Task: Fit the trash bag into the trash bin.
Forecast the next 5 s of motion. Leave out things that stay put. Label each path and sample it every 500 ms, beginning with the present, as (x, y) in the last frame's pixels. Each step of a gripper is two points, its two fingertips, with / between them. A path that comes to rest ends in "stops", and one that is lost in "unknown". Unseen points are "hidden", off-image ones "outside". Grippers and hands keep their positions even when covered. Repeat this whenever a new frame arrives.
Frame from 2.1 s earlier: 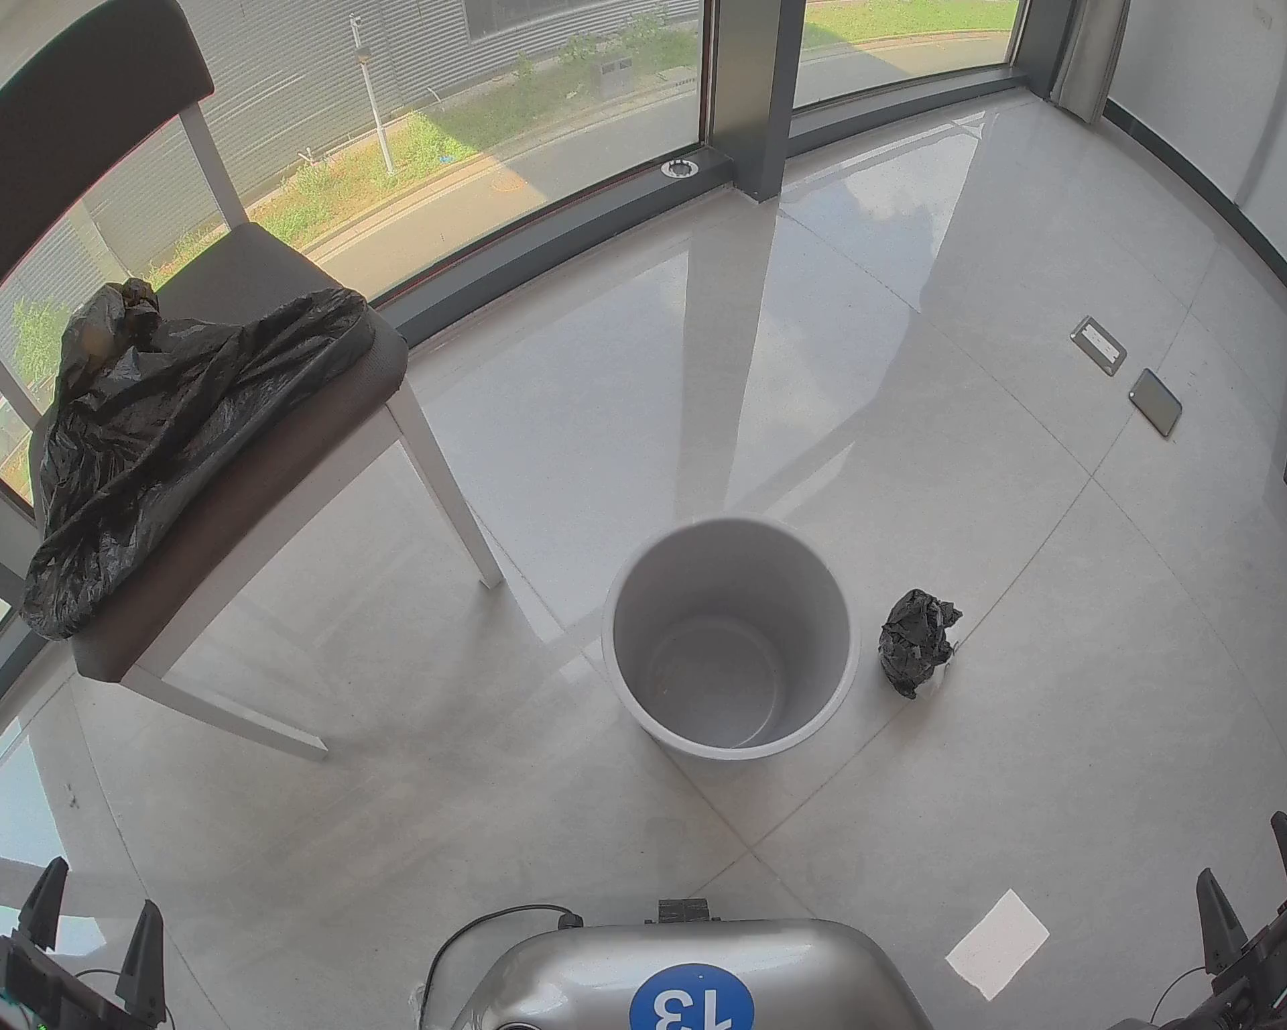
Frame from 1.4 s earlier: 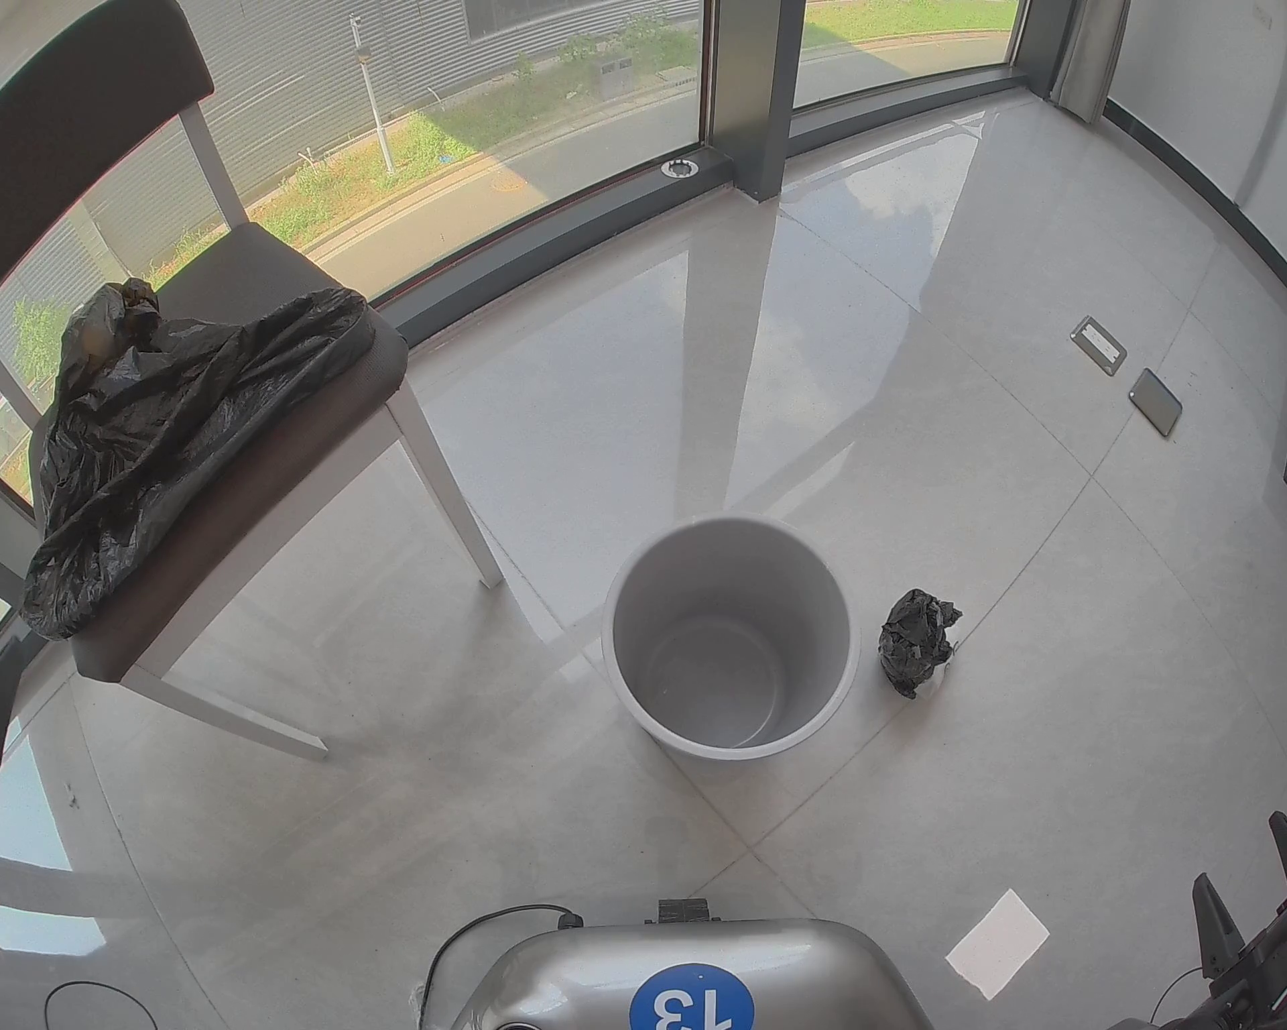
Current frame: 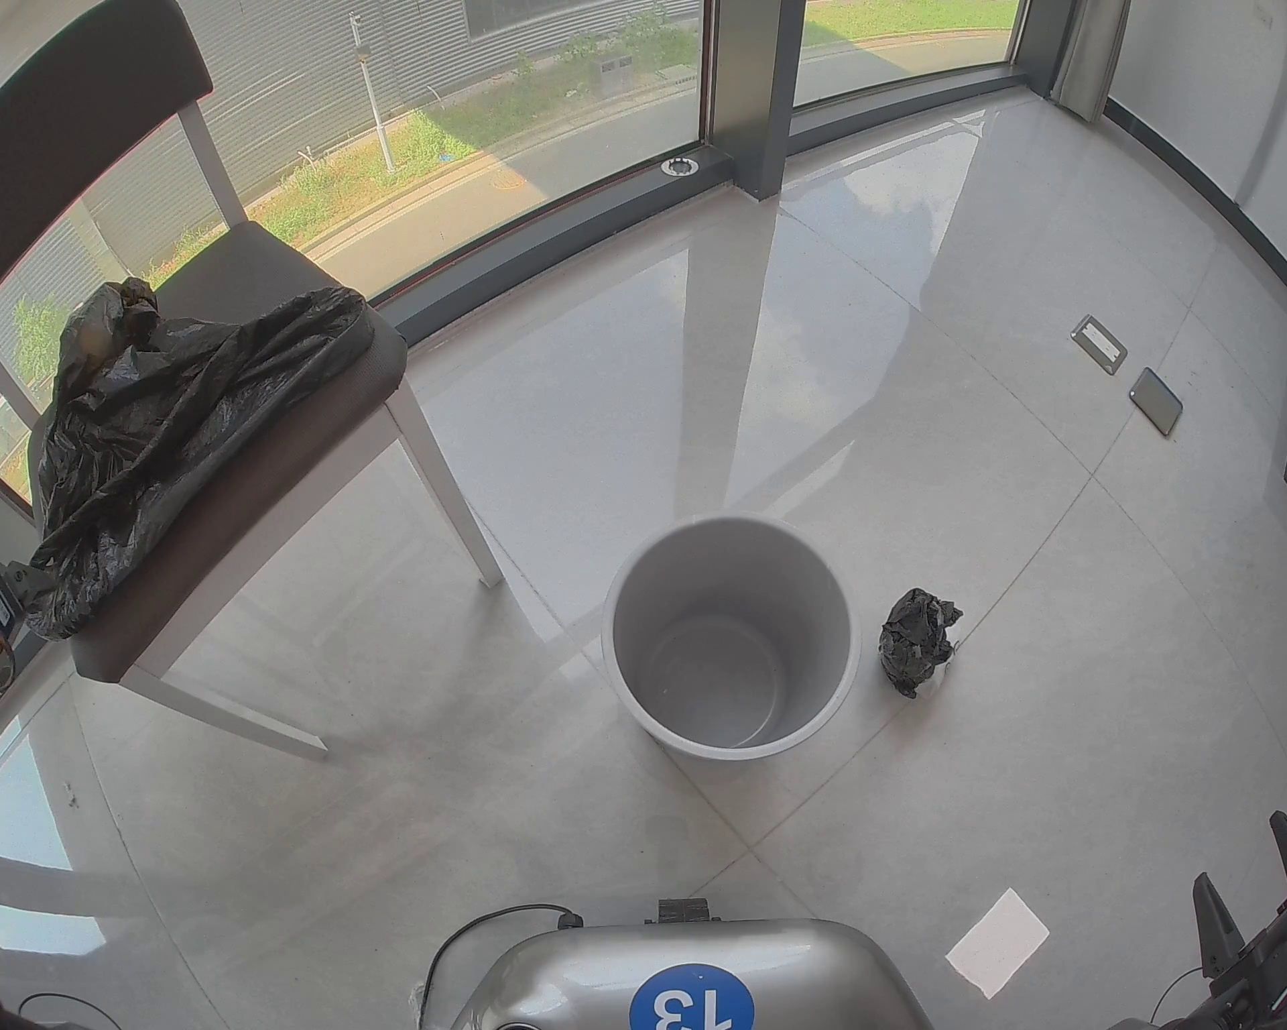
black trash bag: (161, 427) (161, 427) (161, 427) (162, 425) (165, 423) (165, 424) (164, 426) (168, 421) (178, 409) (196, 411) (242, 407)
robot's left gripper: (9, 671)/(52, 591) (16, 667)/(56, 583) (28, 648)/(63, 563) (40, 627)/(56, 579) (47, 604)/(48, 600) (38, 644)/(67, 557) (45, 617)/(61, 569) (50, 604)/(52, 600) (41, 548)/(42, 544) (43, 550)/(45, 547) (120, 520)/(122, 517)

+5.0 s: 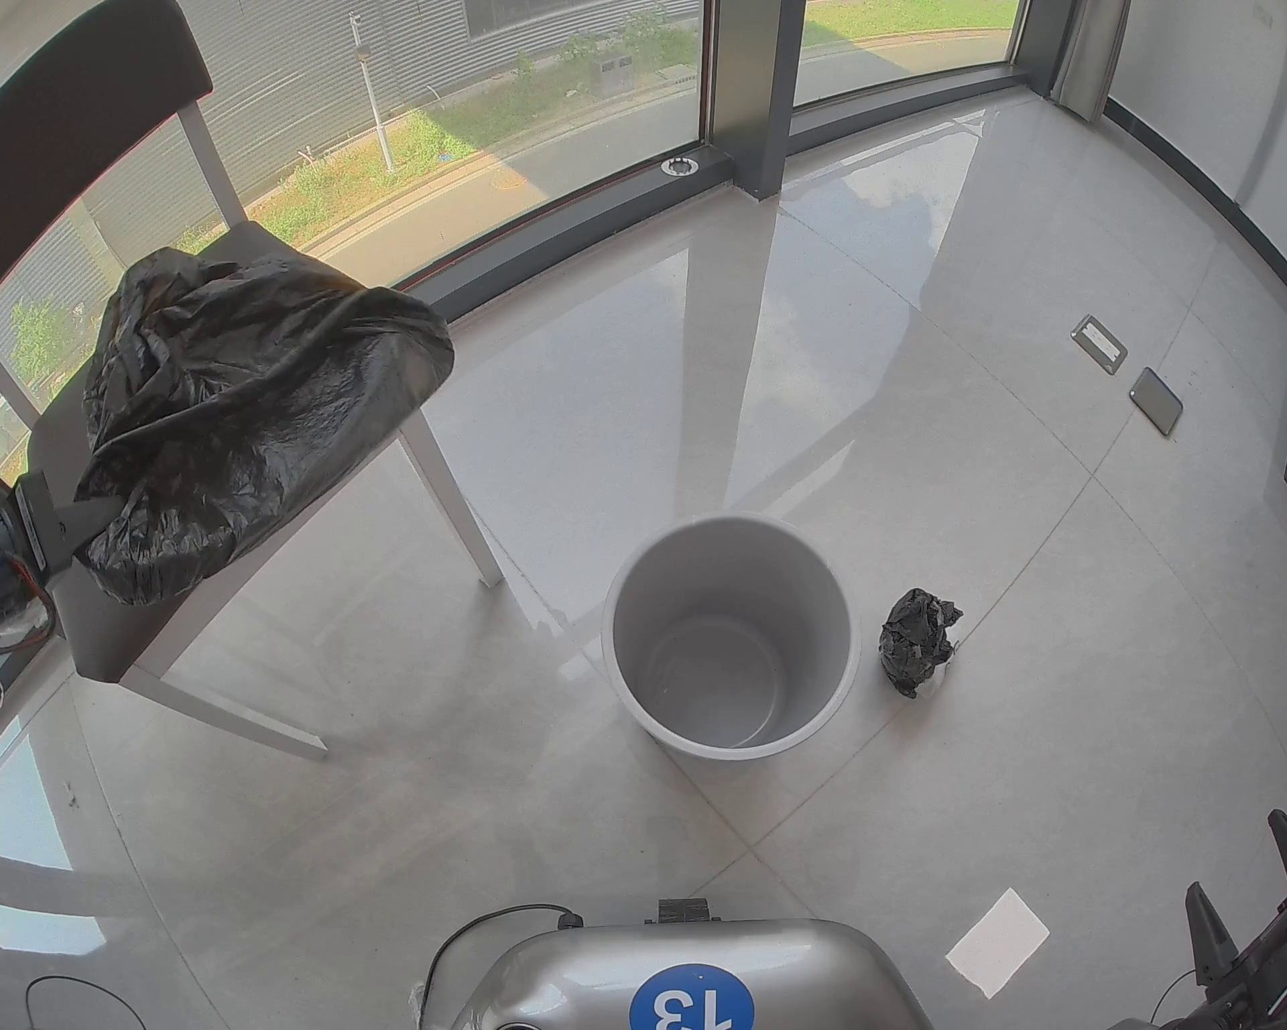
black trash bag: (245, 406) (288, 414) (346, 447) (460, 369) (539, 302) (576, 292) (552, 241) (552, 227) (559, 221) (570, 219) (577, 239)
robot's left gripper: (120, 510)/(123, 507) (146, 444)/(148, 441) (265, 228)/(268, 223) (427, 114)/(431, 108) (535, 28)/(540, 21) (535, 50)/(540, 44) outside outside outside stops
robot's right gripper: (1200, 880)/(1274, 815) (1285, 737)/outside (1175, 674)/(1232, 641) (1113, 648)/(1180, 594) (1000, 568)/(1076, 518) (799, 563)/(893, 502) (652, 555)/(764, 498) (603, 517)/(719, 464) (591, 491)/(710, 442) (559, 477)/(683, 430) (611, 460)/(616, 458)

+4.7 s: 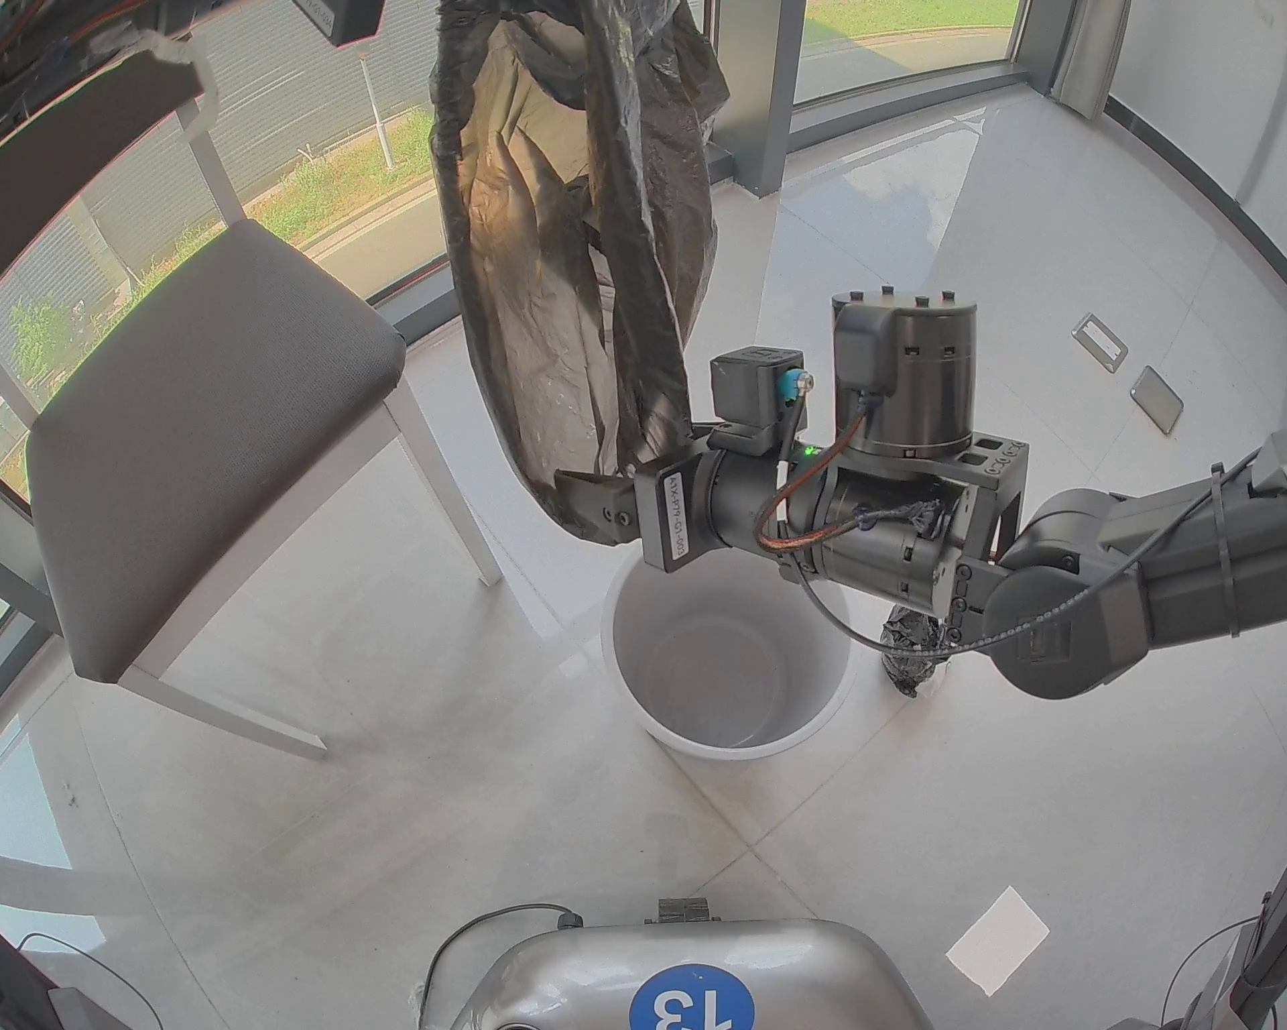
black trash bag: (577, 221) (577, 251) (643, 432) (698, 540) (752, 648) (739, 614) (758, 592) (757, 580) (756, 589) (756, 590) (755, 606)
robot's left gripper: outside outside (598, 127)/(605, 120) (655, 463)/(663, 459) (677, 505)/(683, 503) (658, 524)/(663, 522) (665, 522)/(670, 519) (643, 545)/(647, 543) (621, 557)/(625, 554) (644, 545)/(648, 543) (652, 547)/(657, 545)
robot's right gripper: (562, 474)/(666, 435) (625, 483)/(631, 481) (759, 689)/(764, 686) (881, 841)/(885, 837) (864, 797)/(868, 794) (845, 703)/(850, 701) (882, 616)/(886, 614) (901, 565)/(904, 563) (894, 561)/(897, 559) (884, 581)/(887, 579) (844, 606)/(920, 566)

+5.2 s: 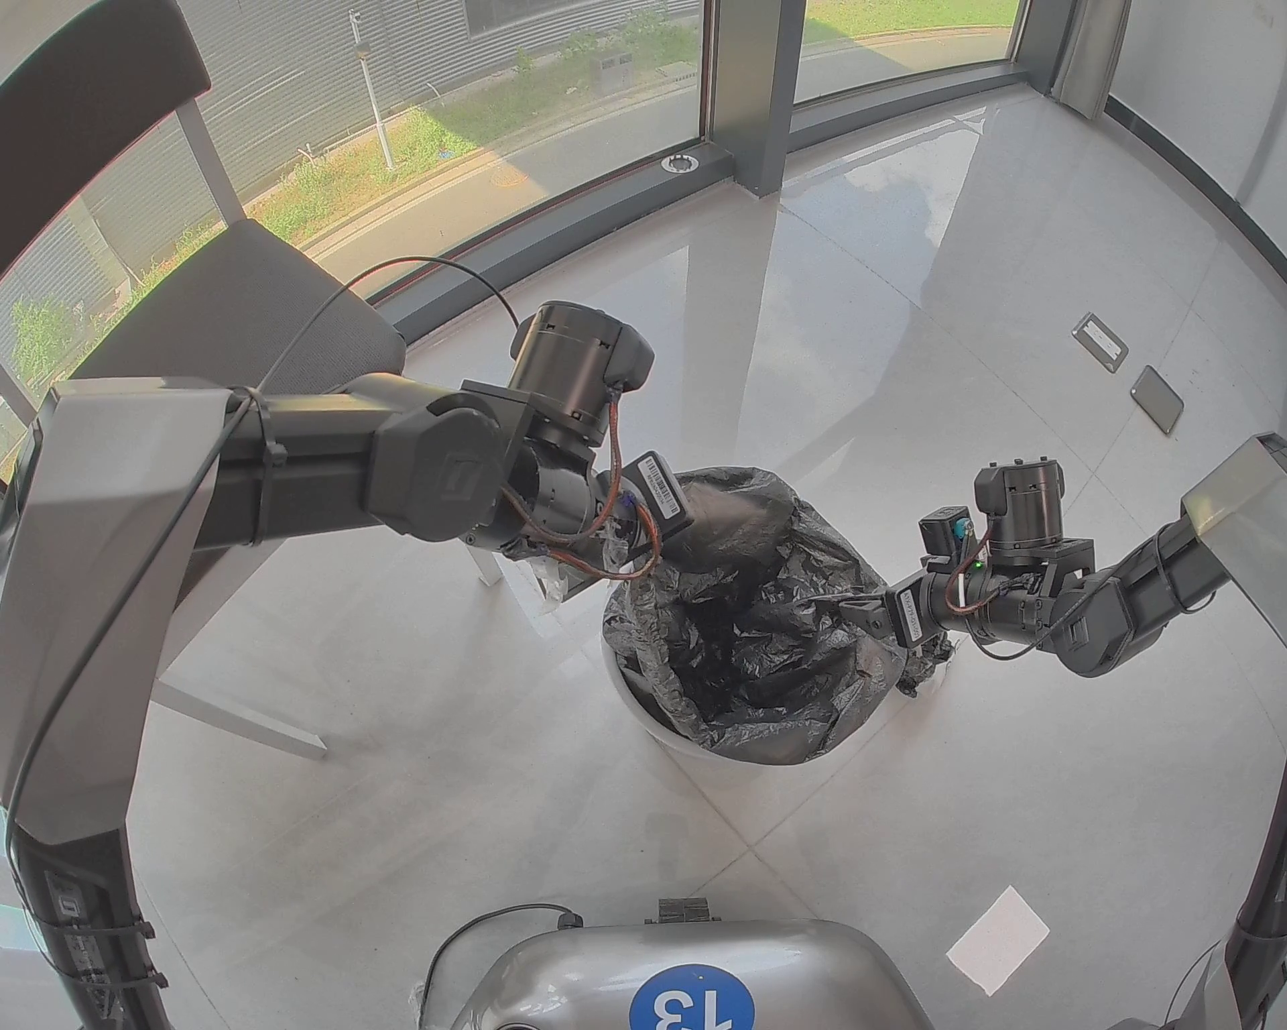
black trash bag: (754, 614) (758, 610) (747, 616) (736, 622) (727, 620) (717, 619) stops
robot's left gripper: (655, 550)/(659, 547) (651, 526)/(655, 523) (591, 571)/(595, 569) (577, 577)/(581, 575) (565, 578)/(569, 576) (542, 581)/(546, 579) (512, 586)/(515, 583) (491, 608)/(566, 563) (486, 572)/(577, 516) (484, 547)/(577, 487) (482, 537)/(575, 476)
robot's right gripper: (845, 605)/(922, 565) (847, 608)/(924, 564) (845, 607)/(924, 561) (844, 607)/(923, 560) (841, 616)/(921, 567) (842, 611)/(922, 562) (841, 607)/(922, 558) (837, 607)/(918, 558) (776, 658)/(850, 585) (755, 733)/(813, 647) (727, 744)/(784, 661)

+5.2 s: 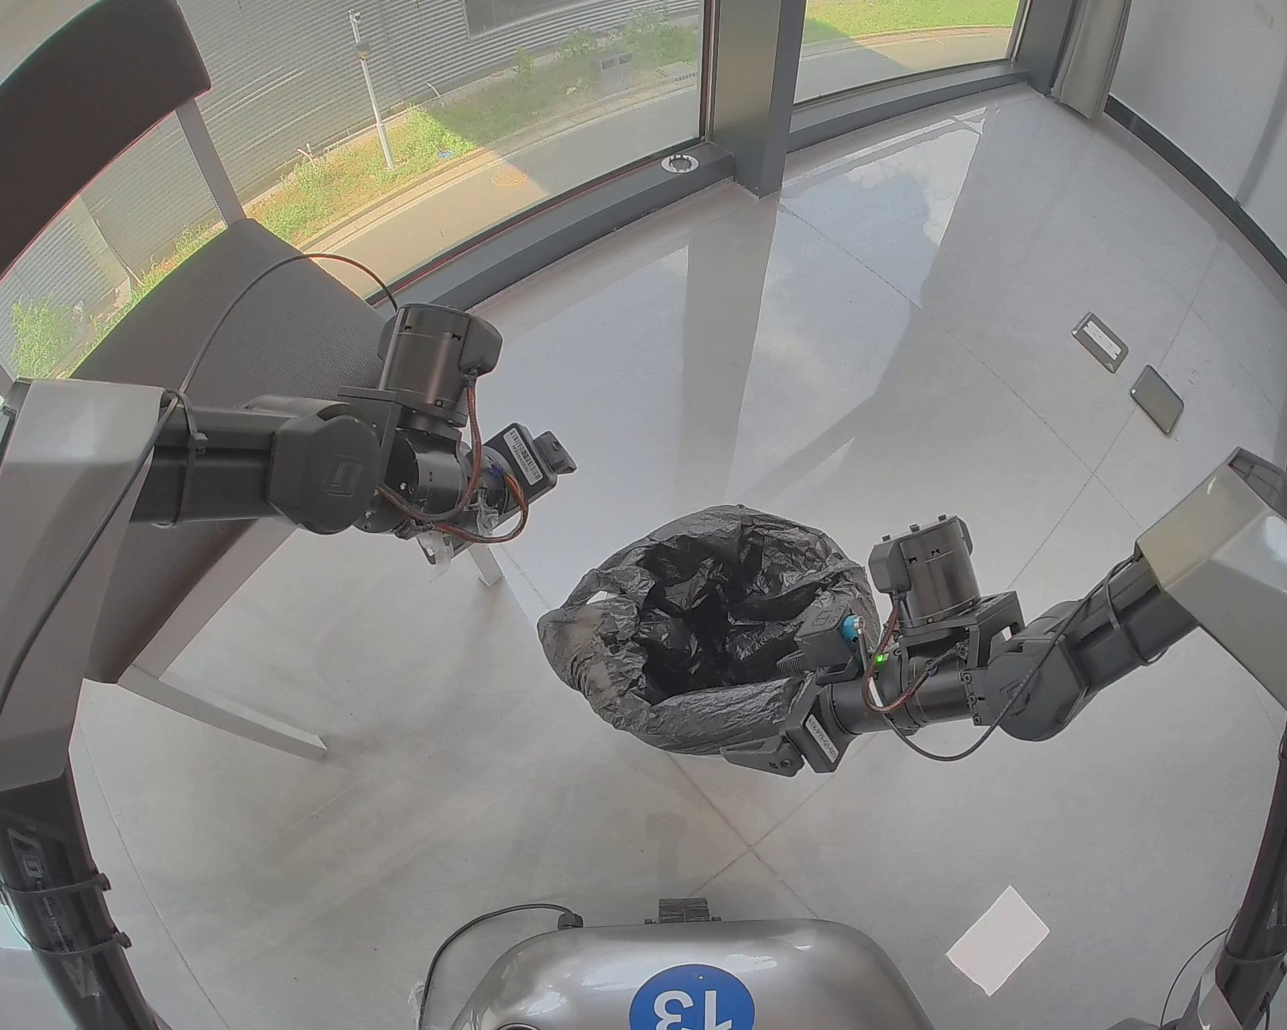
crumpled black plastic bundle: hidden hidden hidden hidden hidden (917, 642) (917, 642) (917, 642) (917, 642) (917, 642) (940, 573)
robot's left gripper: (481, 535)/(573, 474) (480, 534)/(571, 473) (477, 530)/(569, 468) (477, 528)/(569, 465) (475, 526)/(570, 467) (481, 532)/(581, 478) (470, 524)/(577, 481) (473, 516)/(585, 484) (478, 511)/(591, 488) (478, 512)/(592, 489) (471, 528)/(584, 506)
robot's right gripper: (726, 749)/(781, 669) (744, 716)/(752, 705) (760, 733)/(762, 729) (746, 806)/(749, 802) (783, 756)/(786, 751) (869, 706)/(925, 632) (948, 640)/(1007, 586) (934, 646)/(992, 597) (904, 635)/(960, 590) (891, 632)/(937, 596) (923, 599)/(926, 597)

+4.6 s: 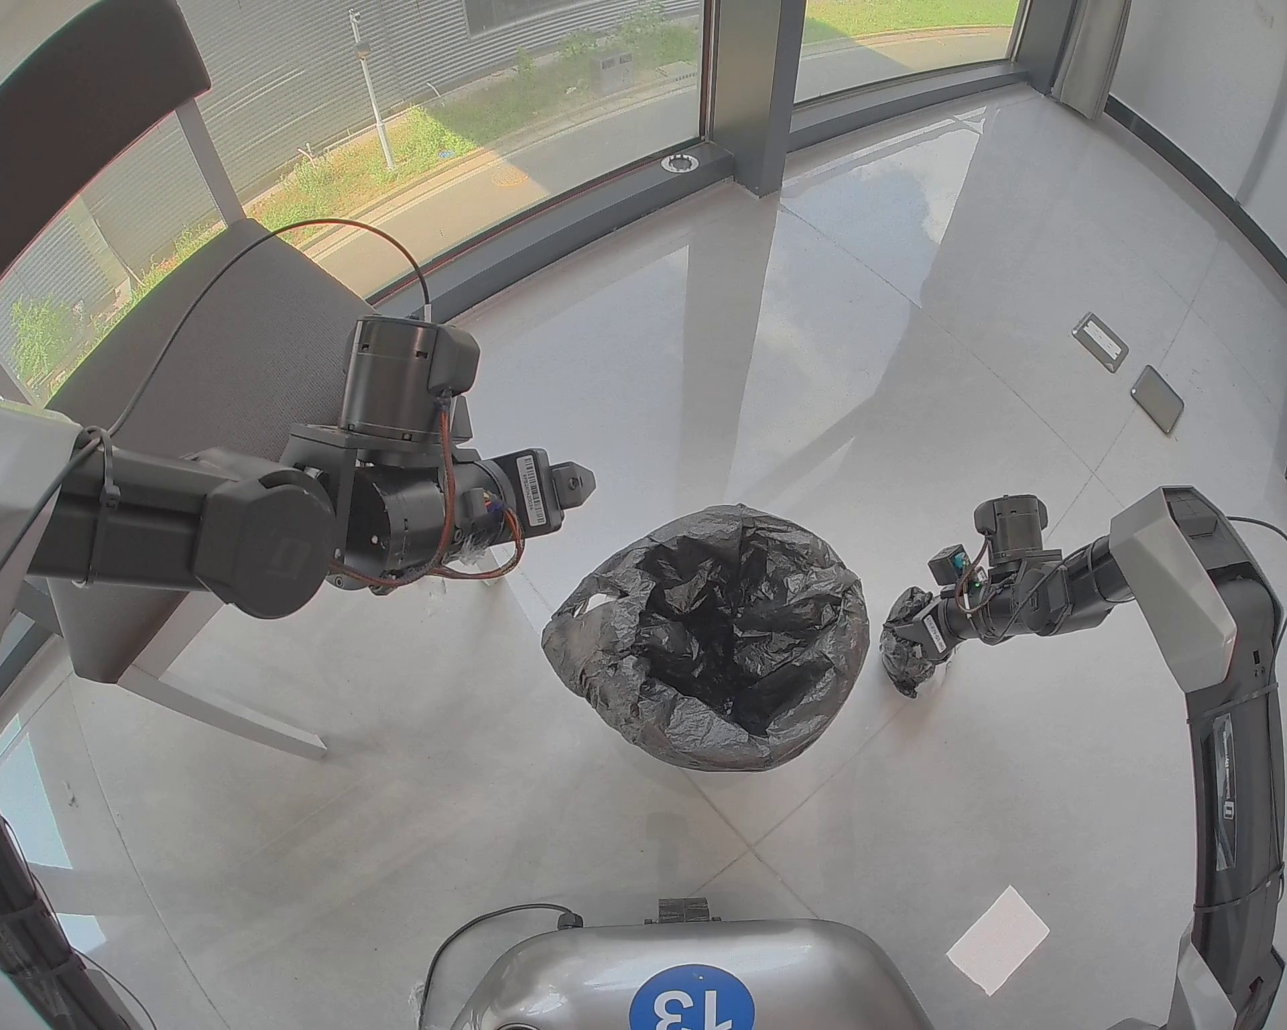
crumpled black plastic bundle: (917, 642) (946, 556) (907, 492) (787, 533) (735, 627) (736, 635) (738, 644) (730, 648) (726, 660) stops
robot's left gripper: (477, 512)/(591, 489) (468, 533)/(581, 512) (459, 555)/(571, 536) (448, 553)/(559, 534) (433, 532)/(546, 510) (418, 518)/(530, 493) (404, 522)/(517, 499) (401, 524)/(513, 501) (402, 520)/(514, 497) (445, 523)/(566, 513) (346, 407)/(467, 413)
robot's right gripper: (899, 629)/(926, 608) (933, 577)/(936, 575) (937, 428)/(941, 425) (765, 488)/(770, 483) (726, 600)/(731, 596) (743, 603)/(747, 600) (731, 615)/(734, 612) (711, 631)/(743, 604) (710, 625)/(776, 567) (798, 553)/(871, 488) (1034, 517)/(1108, 457)

